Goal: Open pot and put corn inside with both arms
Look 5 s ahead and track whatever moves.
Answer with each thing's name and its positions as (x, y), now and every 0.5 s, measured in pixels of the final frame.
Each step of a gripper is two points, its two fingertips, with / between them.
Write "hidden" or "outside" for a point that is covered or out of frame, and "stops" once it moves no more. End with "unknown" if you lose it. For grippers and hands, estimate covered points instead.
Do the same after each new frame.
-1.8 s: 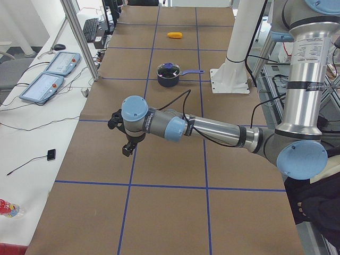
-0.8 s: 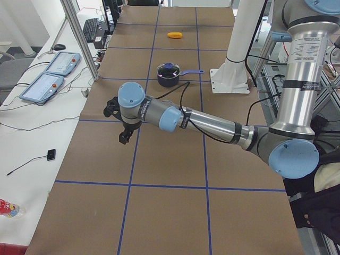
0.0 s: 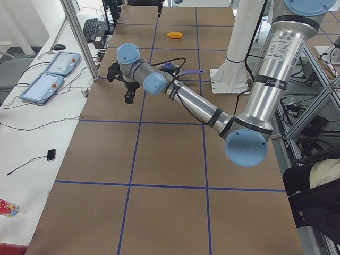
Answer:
yellow corn cob: (175, 36) hidden hidden hidden hidden hidden hidden hidden hidden hidden (167, 28)
robot's left gripper: (132, 102)/(138, 88) (146, 81)/(149, 68) (161, 69)/(162, 58) (167, 65)/(168, 55) (168, 64)/(168, 54) (166, 63)/(167, 54) (165, 64)/(165, 54) (165, 66)/(166, 57) (167, 69)/(168, 60) (169, 71)/(169, 63) (168, 70)/(169, 64)
robot's right gripper: (160, 18)/(161, 15) (165, 27)/(166, 23) (171, 32)/(172, 28) (174, 36)/(174, 31) (175, 36)/(175, 31) (176, 37)/(176, 32) (176, 38)/(176, 34) (175, 36)/(174, 35) (170, 31)/(170, 30) (168, 30)/(168, 29) (167, 29)/(168, 28)

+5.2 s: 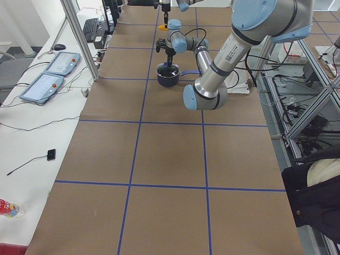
glass lid with blue knob: (168, 69) (163, 77) (159, 84) (155, 92) (151, 113) (147, 133) (150, 139) (150, 141) (149, 142) stops
yellow corn cob: (167, 28) (163, 30) (159, 31) (156, 33) (159, 42) (163, 50) (165, 54) stops
robot's left gripper: (168, 70)/(169, 64) (168, 66)/(168, 60) (161, 74)/(163, 68) (154, 93)/(157, 86) (148, 115)/(152, 108) (146, 134)/(151, 126) (149, 140)/(153, 132) (149, 142)/(153, 134) (149, 144)/(153, 136) (147, 145)/(151, 137) (146, 145)/(151, 136)
robot's right gripper: (167, 29)/(167, 28) (166, 29)/(166, 28) (158, 28)/(159, 28) (155, 34)/(156, 33) (157, 43)/(158, 42) (163, 52)/(164, 51) (164, 55)/(166, 54) (165, 56)/(166, 55) stops

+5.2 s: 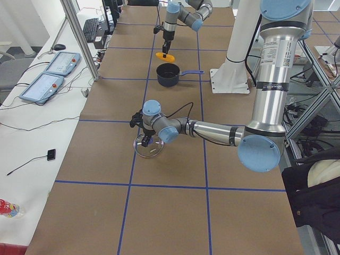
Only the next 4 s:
yellow corn cob: (165, 57) (166, 63) (167, 70) (168, 76) stops
robot's left gripper: (146, 145)/(151, 136) (147, 144)/(153, 132) (148, 142)/(155, 129) (146, 140)/(153, 127) (138, 141)/(145, 128) (121, 150)/(131, 135) (115, 157)/(127, 141) (115, 162)/(126, 145) (122, 166)/(133, 149)
robot's right gripper: (165, 59)/(166, 57) (165, 64)/(166, 62) (167, 67)/(169, 65) (162, 61)/(165, 56) (148, 39)/(149, 34) (139, 21)/(140, 16) (140, 9)/(140, 5) (146, 7)/(147, 3) (155, 7)/(156, 3)

